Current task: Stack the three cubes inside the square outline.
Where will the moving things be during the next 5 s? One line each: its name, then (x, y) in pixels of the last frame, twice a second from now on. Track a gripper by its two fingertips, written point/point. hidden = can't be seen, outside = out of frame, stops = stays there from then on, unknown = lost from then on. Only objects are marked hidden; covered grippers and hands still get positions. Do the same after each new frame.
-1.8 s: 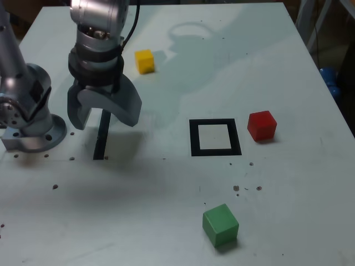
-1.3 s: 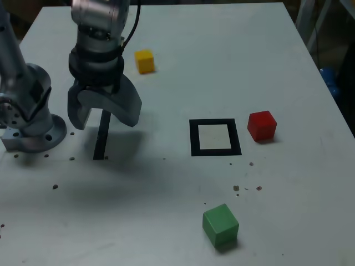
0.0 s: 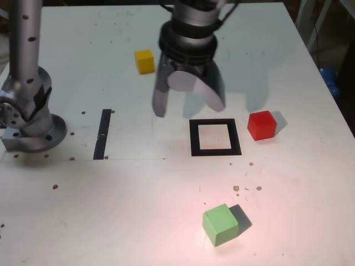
red cube: (262, 126) (262, 126) (262, 126) (262, 126) (261, 126) (234, 120) (211, 117) (210, 126) (213, 128) stops
gripper: (214, 118)/(164, 107) (264, 124)/(215, 117) (280, 130)/(239, 126) (260, 134)/(244, 133) (260, 134)/(245, 132) (241, 122)/(226, 120) (213, 126)/(197, 123) (213, 134)/(197, 131) (231, 138)/(201, 133) (243, 138)/(198, 130) (209, 101)/(166, 95)

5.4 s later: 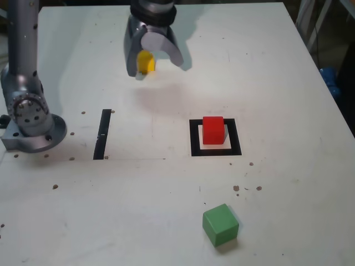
yellow cube: (145, 62) (145, 62) (145, 62) (144, 62) (149, 59) (175, 59) (202, 76) (211, 98) (215, 112) (214, 115) (213, 117)
gripper: (174, 75)/(134, 70) (160, 67)/(124, 60) (149, 71)/(127, 68) (144, 70)/(132, 69) (148, 71)/(135, 69) (181, 64)/(166, 60) (213, 93)/(196, 89) (220, 114)/(203, 109) (221, 124)/(205, 119) (230, 129)/(201, 120) (241, 131)/(196, 116)

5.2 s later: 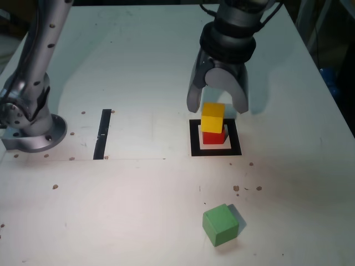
green cube: (221, 225) (221, 225) (221, 225) (221, 225) (221, 225) (220, 225) (217, 224) (208, 201) (204, 143) (207, 104) (210, 84)
gripper: (245, 118)/(198, 105) (252, 121)/(200, 102) (257, 164)/(204, 127) (234, 220)/(188, 170) (235, 250)/(193, 200) (235, 257)/(201, 217) (216, 234)/(203, 219) (211, 223)/(199, 208) (214, 141)/(198, 131) (215, 96)/(198, 92) (216, 95)/(199, 91)

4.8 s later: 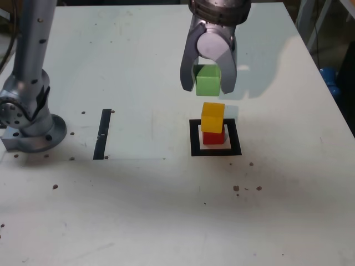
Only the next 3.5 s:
green cube: (208, 80) (212, 90) (215, 94) (214, 98) stops
gripper: (214, 92)/(197, 88) (218, 102)/(202, 97) (241, 110)/(202, 99) (248, 110)/(199, 96) (206, 76)/(154, 64) (156, 96)/(108, 84) (135, 125)/(88, 113) (130, 132)/(83, 120)

